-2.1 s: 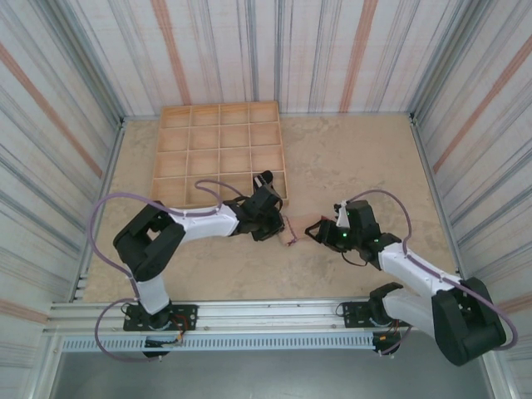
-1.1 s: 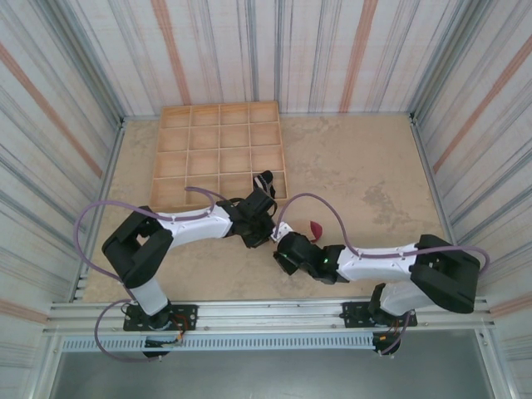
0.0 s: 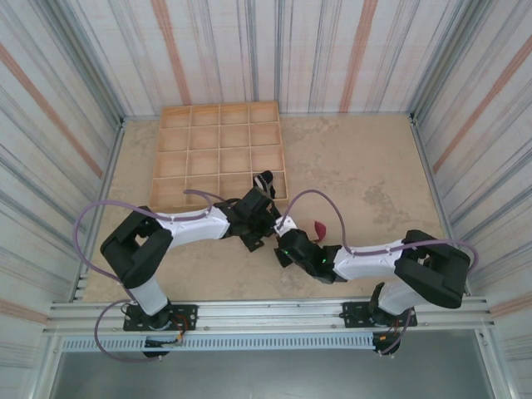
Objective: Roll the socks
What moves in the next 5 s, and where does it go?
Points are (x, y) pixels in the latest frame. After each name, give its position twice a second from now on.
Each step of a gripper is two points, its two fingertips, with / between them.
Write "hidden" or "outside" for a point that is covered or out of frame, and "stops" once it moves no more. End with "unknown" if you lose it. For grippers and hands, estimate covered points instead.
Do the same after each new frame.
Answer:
beige sock with maroon toe: (301, 232) (300, 232) (302, 234) (305, 235) (307, 236) (309, 237) (306, 237) (297, 240) (295, 241) (294, 242) (291, 244)
robot's left gripper: (264, 243)/(285, 225) (253, 242)/(276, 226) (257, 238)/(280, 224) (272, 237)/(290, 229) (286, 235)/(301, 229) (294, 236)/(306, 231) (296, 232)/(299, 231) (272, 241)/(275, 239) (271, 242)/(274, 240) (271, 242)/(275, 241) (258, 247)/(261, 245)
robot's right gripper: (279, 238)/(279, 238) (291, 239)/(291, 238) (300, 236)/(300, 236) (300, 236)/(300, 236) (304, 235)/(305, 235) (307, 236)/(307, 236) (305, 232)/(311, 238) (285, 247)/(300, 242) (274, 254)/(288, 245) (272, 253)/(286, 244) (271, 246)/(287, 236)

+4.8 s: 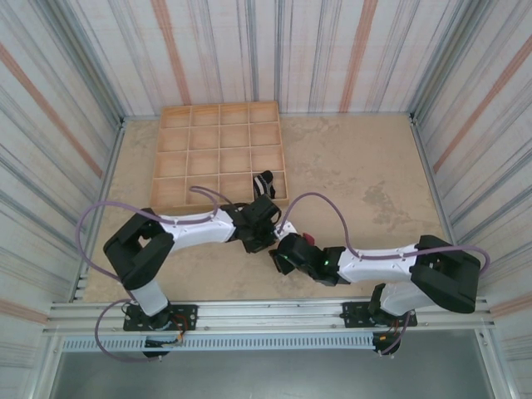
beige sock with maroon toe: (293, 242) (287, 246) (284, 248) (286, 247) (290, 246) (294, 246) (303, 246) (313, 247) (318, 247) stops
robot's left gripper: (269, 244)/(272, 242) (254, 248)/(257, 246) (258, 248)/(261, 245) (261, 247)/(264, 244) (261, 247)/(265, 243) (252, 253)/(269, 237) (250, 244)/(268, 231) (263, 234)/(280, 225) (288, 238)/(303, 233) (301, 252)/(314, 249) (303, 249)/(316, 247)
robot's right gripper: (271, 252)/(286, 242) (268, 248)/(283, 238) (265, 262)/(277, 252) (265, 259)/(277, 250) (270, 254)/(272, 253) (284, 255)/(286, 254) (301, 253)/(303, 253) (315, 257)/(316, 259) stops

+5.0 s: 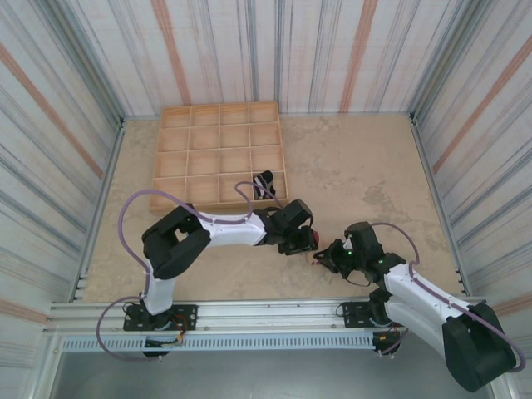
beige sock with maroon toe: (320, 248) (320, 248) (318, 244) (314, 242) (311, 239) (307, 237) (287, 232) (278, 235) (275, 240) stops
robot's left gripper: (303, 249)/(316, 247) (306, 245)/(315, 243) (307, 241)/(309, 240) (298, 235)/(300, 235) (298, 236)/(300, 236) (294, 239)/(296, 239) (275, 240)/(277, 239) (268, 246)/(270, 244) (259, 251)/(262, 250) stops
robot's right gripper: (316, 257)/(318, 259) (316, 257)/(317, 259) (316, 252)/(322, 259) (325, 241)/(336, 249) (323, 239)/(331, 245) (318, 232)/(319, 232) (291, 217)/(292, 217) (274, 213)/(282, 214) (268, 226)/(284, 219) (275, 261)/(287, 248) (269, 266)/(279, 252)

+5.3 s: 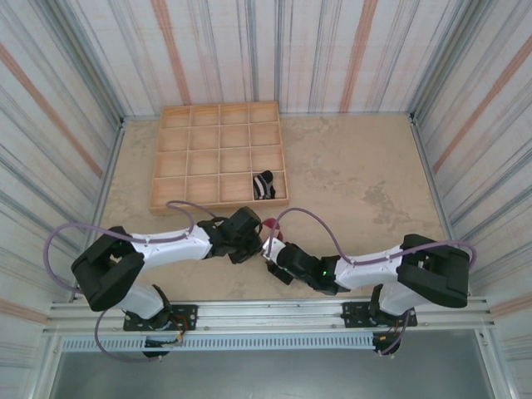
beige sock with maroon toe: (271, 238) (269, 235) (269, 235) (268, 232) (271, 226) (270, 225) (269, 224) (269, 224) (270, 226) stops
robot's left gripper: (257, 251)/(260, 249) (255, 249)/(257, 248) (256, 250)/(258, 249) (248, 253)/(262, 244) (247, 250)/(267, 235) (248, 244)/(263, 234) (251, 239)/(264, 230) (256, 232)/(266, 224) (266, 224)/(268, 223) (262, 232)/(265, 230) (262, 234)/(265, 232)
robot's right gripper: (267, 262)/(276, 248) (264, 261)/(275, 245) (264, 260)/(274, 243) (265, 252)/(267, 250) (269, 241)/(270, 240) (274, 233)/(275, 233) (274, 234)/(275, 235) (275, 233)/(277, 234) (278, 232)/(286, 237) (272, 241)/(288, 236) (267, 243)/(281, 236)

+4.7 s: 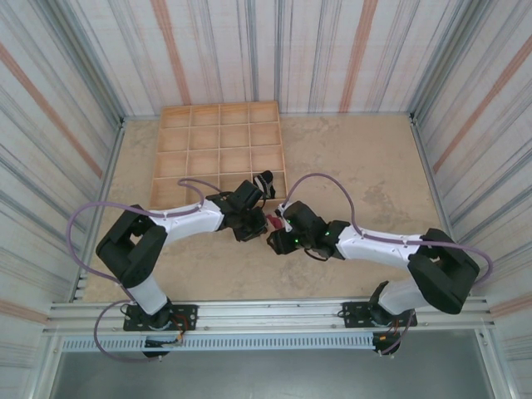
beige sock with maroon toe: (272, 228) (273, 227) (278, 226) (282, 225) (285, 225) (288, 224) (289, 222) (288, 222) (287, 222) (263, 191) (236, 188)
robot's left gripper: (262, 233)/(265, 231) (260, 235)/(268, 230) (255, 238)/(274, 227) (269, 230)/(280, 225) (280, 225)/(283, 224) (285, 224)/(287, 223) (285, 223)/(287, 222) (281, 223)/(292, 216) (255, 228)/(278, 220) (215, 209)/(240, 199) (188, 213)/(215, 202)
robot's right gripper: (269, 241)/(285, 234) (269, 240)/(276, 237) (279, 234)/(282, 234) (283, 233)/(285, 235) (286, 231)/(293, 238) (289, 225)/(303, 233) (287, 223)/(296, 225) (289, 222)/(291, 223) (291, 226)/(294, 227) (268, 189)/(271, 190) (233, 189)/(236, 190)

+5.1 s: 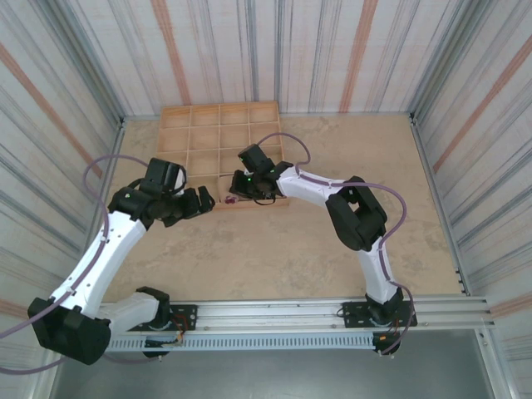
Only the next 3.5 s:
robot's left gripper: (186, 214)/(213, 203) (183, 217)/(211, 206) (178, 213)/(206, 204) (159, 186)/(188, 182) (157, 191)/(185, 189) (160, 188)/(188, 187) stops
robot's right gripper: (232, 190)/(235, 191) (234, 190)/(237, 191) (228, 186)/(242, 191) (251, 160)/(277, 166) (348, 172)/(375, 180) (354, 185)/(381, 190) (353, 190)/(381, 192) (357, 180)/(384, 184)

